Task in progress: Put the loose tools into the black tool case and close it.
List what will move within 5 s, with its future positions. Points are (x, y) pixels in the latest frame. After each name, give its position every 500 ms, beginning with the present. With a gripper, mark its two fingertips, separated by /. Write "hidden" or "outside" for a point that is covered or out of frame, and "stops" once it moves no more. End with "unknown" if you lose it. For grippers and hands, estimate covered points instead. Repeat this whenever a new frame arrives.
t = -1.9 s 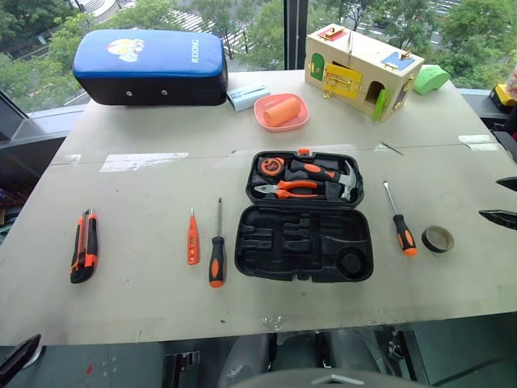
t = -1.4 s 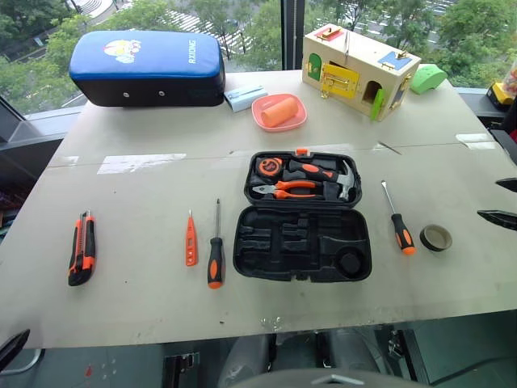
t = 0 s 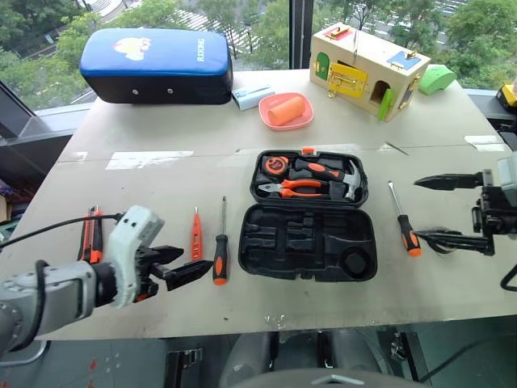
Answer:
black and orange Phillips screwdriver: (221, 247) (225, 246) (225, 246) (227, 245) (229, 245) (218, 246) (205, 228) (254, 212) (293, 208) (301, 210) (298, 211)
orange voltage tester pen: (196, 237) (213, 231) (213, 229) (214, 229) (216, 228) (212, 228) (209, 225) (206, 226) (208, 223) stops
orange and black utility knife: (91, 242) (95, 238) (94, 239) (95, 238) (96, 237) (93, 239) (95, 238) hidden (93, 235) stops
left gripper: (184, 251)/(213, 263) (214, 244)/(234, 248) (217, 253)/(236, 256) (216, 253)/(235, 259) (216, 253)/(236, 260) (208, 257)/(221, 262) (198, 240)/(209, 244) (239, 216)/(245, 233) (267, 208)/(265, 216) (282, 206)/(278, 217) (280, 203)/(273, 224)
right gripper: (414, 183)/(410, 232) (386, 191)/(392, 251) (384, 193)/(389, 253) (380, 195)/(386, 255) (377, 196)/(384, 256) (376, 193)/(381, 253) (371, 186)/(375, 243) (384, 198)/(389, 251) (373, 205)/(373, 257) (371, 208)/(366, 259) (370, 204)/(365, 253)

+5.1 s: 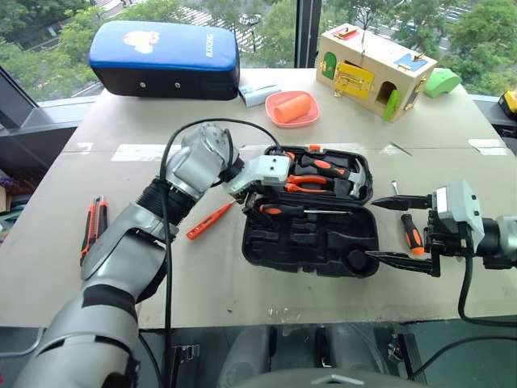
black and orange flathead screwdriver: (407, 221) (409, 222) (410, 224) (410, 223) (407, 222) (403, 220) (384, 168) (326, 226) (322, 226) stops
orange voltage tester pen: (209, 221) (210, 221) (212, 222) (209, 222) (208, 223) (204, 224) stops
orange and black utility knife: (95, 232) (94, 234) (96, 234) hidden hidden hidden hidden (86, 241) (87, 241) hidden hidden
black tape roll: hidden hidden hidden (448, 241) (445, 240) (440, 237) (437, 235) (443, 238) (443, 238) (443, 238) hidden
left gripper: (279, 202)/(272, 226) (296, 202)/(293, 206) (300, 210)/(296, 213) (281, 170)/(276, 201) (292, 210)/(276, 256) (291, 201)/(282, 247) (258, 207)/(253, 247) (250, 216)/(248, 259) (250, 212)/(251, 255) stops
right gripper: (370, 203)/(364, 252) (369, 203)/(364, 251) (372, 207)/(364, 253) (450, 243)/(421, 272) (431, 242)/(398, 257) (414, 234)/(387, 236) (396, 173)/(382, 184) (340, 218)/(342, 234) (338, 213)/(340, 235) (317, 204)/(315, 230) (312, 221)/(312, 227)

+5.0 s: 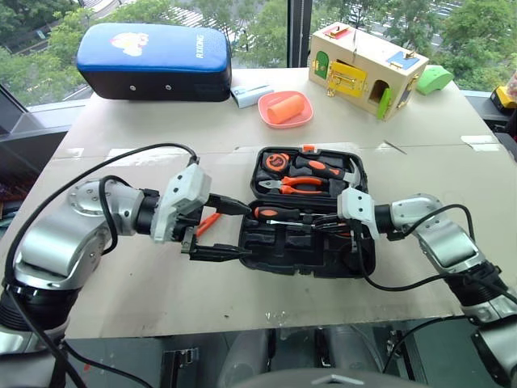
orange voltage tester pen: (202, 226) (202, 226) (208, 223) (206, 224) (222, 221) (259, 223) (285, 227) (285, 231) stops
orange and black utility knife: hidden (85, 241) (94, 234) stops
left gripper: (252, 210)/(253, 252) (167, 245)/(193, 269) (140, 251)/(173, 271) (186, 223)/(202, 236) (218, 218)/(222, 226) (251, 220)/(251, 229) (274, 222)/(273, 232) (277, 225)/(274, 237) (280, 218)/(275, 235) (285, 216)/(283, 227) (287, 223)/(288, 228)
right gripper: (312, 221)/(312, 227) (316, 195)/(318, 223) (322, 199)/(338, 254) (327, 202)/(336, 259) (332, 206)/(337, 263) (340, 213)/(343, 268) (347, 216)/(346, 270) (349, 213)/(345, 265) stops

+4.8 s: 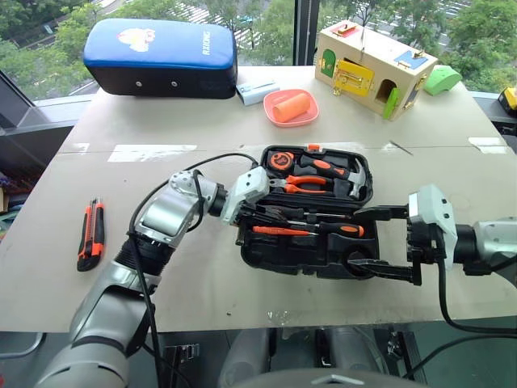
orange and black utility knife: (91, 235) (90, 238) (88, 238) (91, 236) (90, 237) (90, 237) (144, 241) (232, 248) (287, 253) (289, 254) (292, 254)
left gripper: (288, 221)/(289, 226) (285, 226)/(285, 231) (278, 224)/(278, 230) (141, 262)/(169, 258) (58, 271)/(98, 261) (66, 255)/(97, 245) (131, 247)/(148, 246) (217, 244)/(222, 257) (271, 242)/(267, 263) (275, 246)/(272, 260) (279, 249)/(276, 258)
right gripper: (353, 213)/(347, 261) (350, 216)/(344, 264) (347, 210)/(342, 258) (318, 190)/(324, 243) (307, 189)/(322, 244) (309, 191)/(323, 247) (322, 200)/(330, 256) (343, 219)/(345, 275) (355, 228)/(354, 285) stops

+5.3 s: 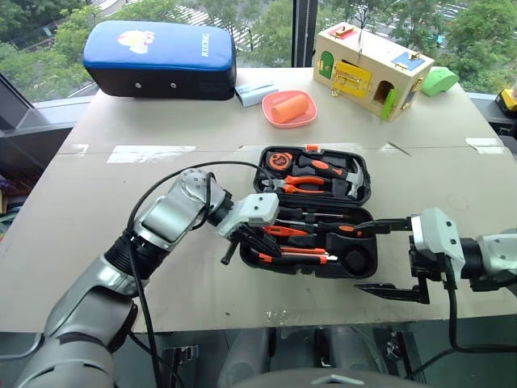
black tape roll: hidden hidden hidden (446, 241) (447, 240) (443, 237) (406, 235) (363, 251) (344, 238) (324, 220) (311, 210)
left gripper: (281, 251)/(279, 256) (282, 254)/(280, 258) (287, 241)/(285, 253) (307, 191)/(303, 234) (323, 195)/(318, 241) (321, 204)/(315, 249) (311, 230)/(298, 272) (315, 230)/(303, 275) (295, 217)/(289, 257) (269, 200)/(271, 236) (257, 191)/(263, 227)
right gripper: (354, 228)/(353, 285) (354, 228)/(353, 283) (380, 233)/(372, 283) (470, 253)/(441, 284) (454, 234)/(429, 255) (428, 238)/(418, 245) (388, 243)/(388, 252) (350, 256)/(355, 270) (337, 238)/(341, 262) (324, 213)/(324, 249) (308, 206)/(307, 235)

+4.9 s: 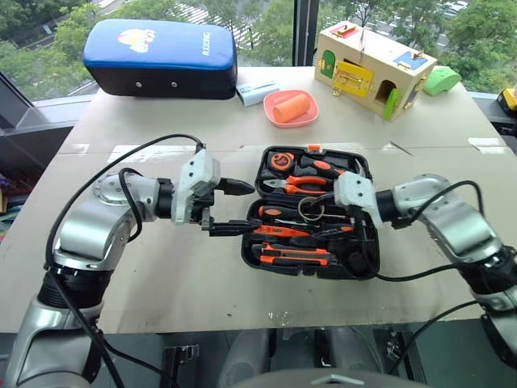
black tape roll: (311, 209) (311, 210) (311, 210) (310, 210) (315, 207) (321, 214) (336, 231) (350, 249) (359, 259) (359, 259) (367, 258)
left gripper: (255, 190)/(262, 226) (268, 196)/(271, 236) (288, 212)/(283, 254) (288, 213)/(283, 254) (280, 208)/(274, 250) (279, 206)/(274, 249) (289, 209)/(284, 253) (299, 212)/(294, 256) (289, 211)/(285, 248) (254, 210)/(254, 218) (251, 230)/(251, 234)
right gripper: (309, 203)/(309, 237) (312, 219)/(310, 233) (335, 233)/(336, 244) (320, 226)/(325, 235) (315, 218)/(314, 228) (317, 218)/(316, 234) (332, 229)/(338, 259) (347, 240)/(360, 284) (363, 227)/(372, 273) (374, 221)/(376, 233) (378, 239)/(380, 248)

